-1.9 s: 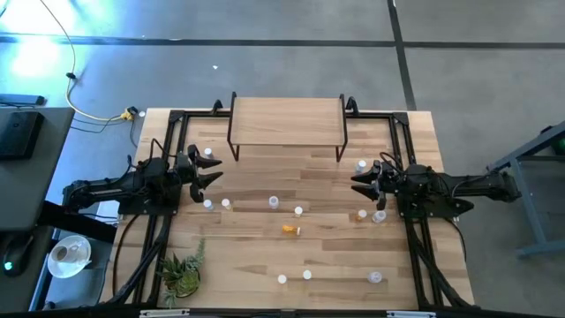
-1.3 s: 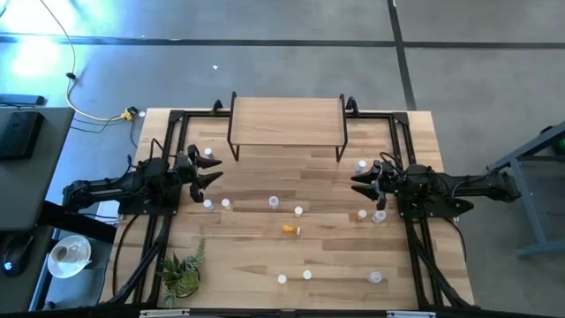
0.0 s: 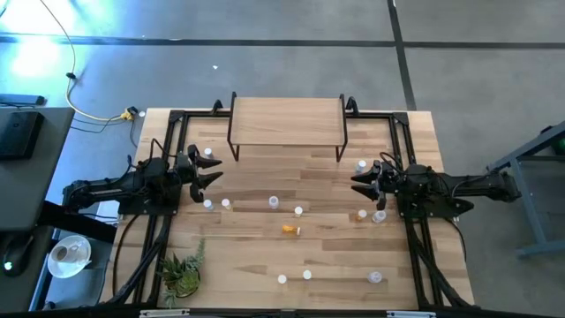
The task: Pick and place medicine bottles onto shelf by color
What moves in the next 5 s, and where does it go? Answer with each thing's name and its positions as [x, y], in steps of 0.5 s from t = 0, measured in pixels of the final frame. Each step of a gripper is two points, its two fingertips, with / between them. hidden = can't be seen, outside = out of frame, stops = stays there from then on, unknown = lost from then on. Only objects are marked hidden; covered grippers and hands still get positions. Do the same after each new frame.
robot's left gripper: [222, 163]/[223, 173] [222, 163]/[223, 173] [222, 163]/[223, 173] [221, 160]/[223, 170] [217, 153]/[219, 164] [217, 147]/[219, 159] [227, 156]/[230, 168] [226, 184]/[227, 196] [227, 194]/[227, 206] stops

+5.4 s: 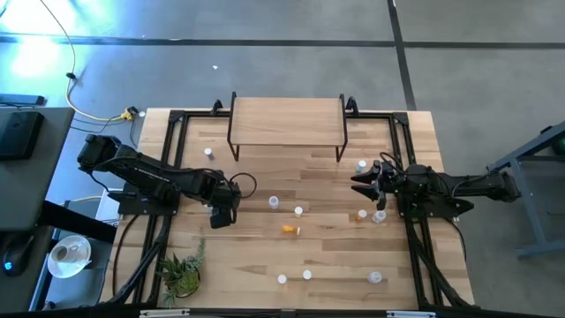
robot's left gripper: [225, 198]/[226, 208] [225, 200]/[226, 206] [231, 198]/[232, 205] [247, 163]/[248, 170] [234, 103]/[238, 108] [236, 92]/[241, 96] [241, 99]/[246, 104] [242, 101]/[246, 105] [241, 103]/[247, 108] [242, 98]/[249, 106] [239, 87]/[246, 95]

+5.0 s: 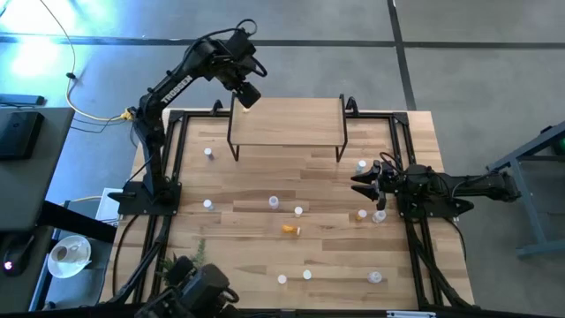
robot's left gripper: [239, 87]/[246, 95] [248, 104]/[253, 114] [257, 133]/[260, 143] [262, 163]/[263, 173] [266, 181]/[266, 191] stops
robot's right gripper: [350, 187]/[350, 179] [350, 187]/[350, 181] [350, 187]/[350, 181] [350, 187]/[350, 181] [350, 187]/[350, 180] [359, 184]/[360, 176] [360, 192]/[363, 187] [363, 204]/[368, 196] [365, 211]/[368, 202] [362, 218]/[364, 207] [361, 219]/[363, 209]

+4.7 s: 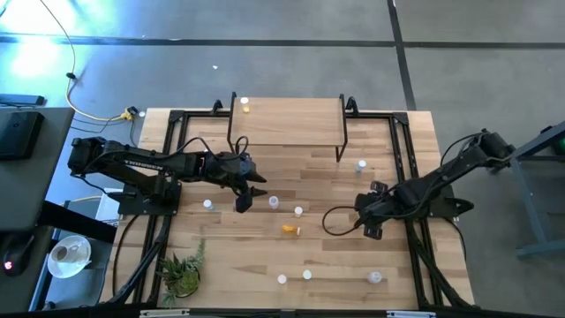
orange bottle with white cap: hidden hidden hidden hidden [332, 188] [334, 137] [335, 107] hidden hidden hidden hidden
robot's right gripper: [362, 218]/[364, 208] [361, 219]/[362, 209] [360, 217]/[361, 212] [349, 216]/[350, 210] [327, 192]/[329, 187] [324, 139]/[328, 133] [349, 95]/[354, 91] [351, 81]/[356, 78] [336, 97]/[340, 93] [327, 109]/[330, 105] [329, 113]/[332, 109]

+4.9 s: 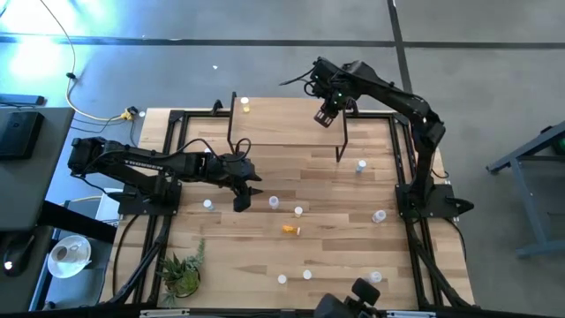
robot's left gripper: [261, 181]/[262, 191] [261, 181]/[262, 191] [261, 181]/[262, 191] [261, 181]/[262, 191] [261, 181]/[262, 191] [261, 181]/[262, 191] [261, 177]/[264, 190] [269, 189]/[270, 203] [273, 193]/[274, 207] [275, 195]/[276, 207] [276, 197]/[277, 204]
robot's right gripper: [329, 113]/[332, 109] [328, 114]/[332, 108] [329, 112]/[334, 106] [333, 107]/[338, 100] [340, 121]/[345, 114] [344, 146]/[348, 139] [333, 168]/[337, 161] stops

